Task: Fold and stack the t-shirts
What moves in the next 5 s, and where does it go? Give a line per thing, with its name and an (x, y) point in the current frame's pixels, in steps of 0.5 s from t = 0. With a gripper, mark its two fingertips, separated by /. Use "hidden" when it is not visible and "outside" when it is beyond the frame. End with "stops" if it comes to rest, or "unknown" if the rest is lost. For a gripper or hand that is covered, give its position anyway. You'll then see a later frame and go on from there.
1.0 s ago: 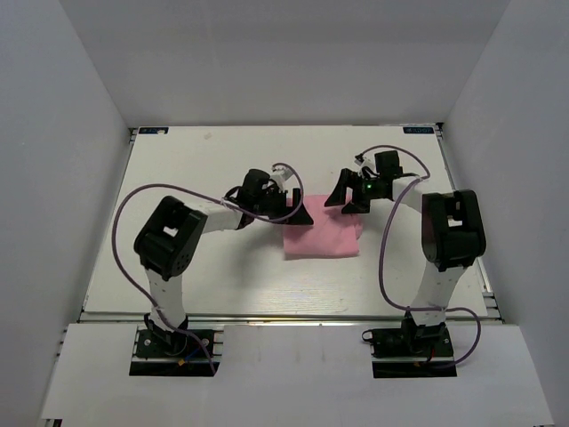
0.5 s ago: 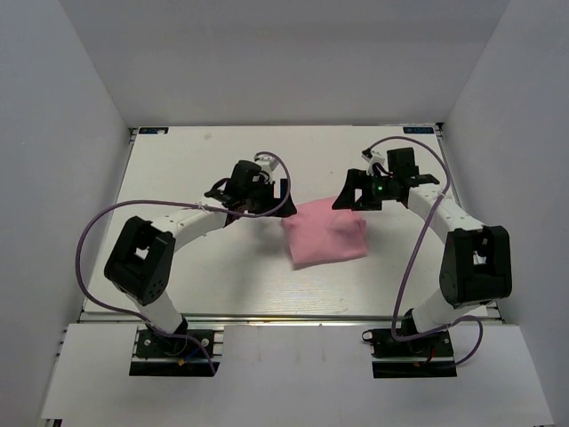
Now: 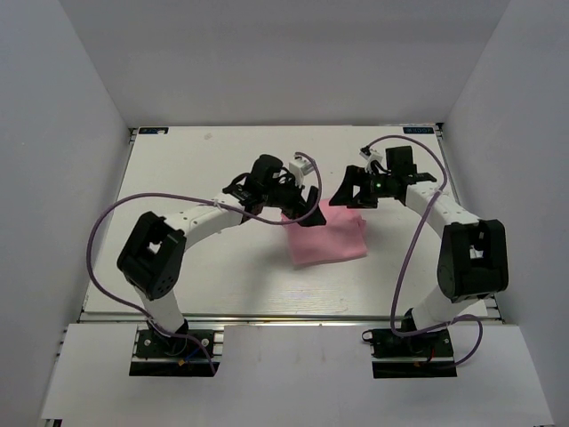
folded pink t-shirt: (325, 231) (325, 231) (325, 231) (325, 230) (326, 229) (326, 229) (310, 214) (249, 178) (199, 156) (176, 150) (175, 152)
robot's left gripper: (310, 209)/(325, 221) (300, 216)/(315, 226) (296, 215)/(309, 223) (290, 190)/(307, 196) (279, 234)/(301, 234) (287, 241)/(297, 240) (280, 210)/(280, 210) (219, 173)/(219, 173) (166, 146)/(166, 146) (144, 138)/(163, 142) (142, 135)/(169, 138)
robot's right gripper: (330, 203)/(346, 205) (325, 213)/(340, 220) (330, 212)/(342, 219) (347, 189)/(366, 191) (366, 206)/(390, 211) (369, 208)/(394, 214) (370, 208)/(395, 214) (372, 207)/(398, 211) (375, 202)/(401, 207) stops

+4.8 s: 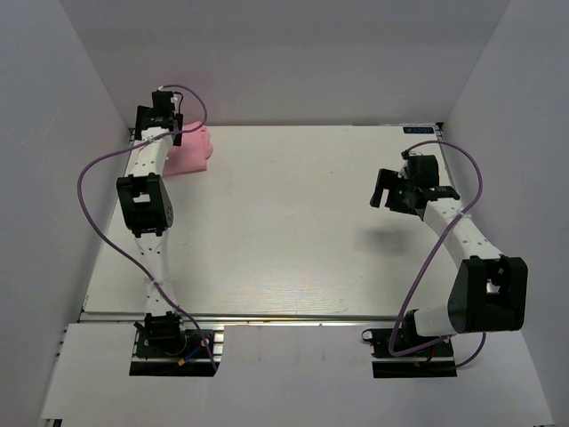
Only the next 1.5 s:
robot's left gripper: (140, 138)/(166, 142) (176, 139)/(204, 137) (239, 219)/(266, 223) (236, 225)/(265, 229)
robot's right gripper: (372, 202)/(398, 207) (373, 199)/(399, 205) (372, 218)/(397, 224) (371, 220)/(396, 225)

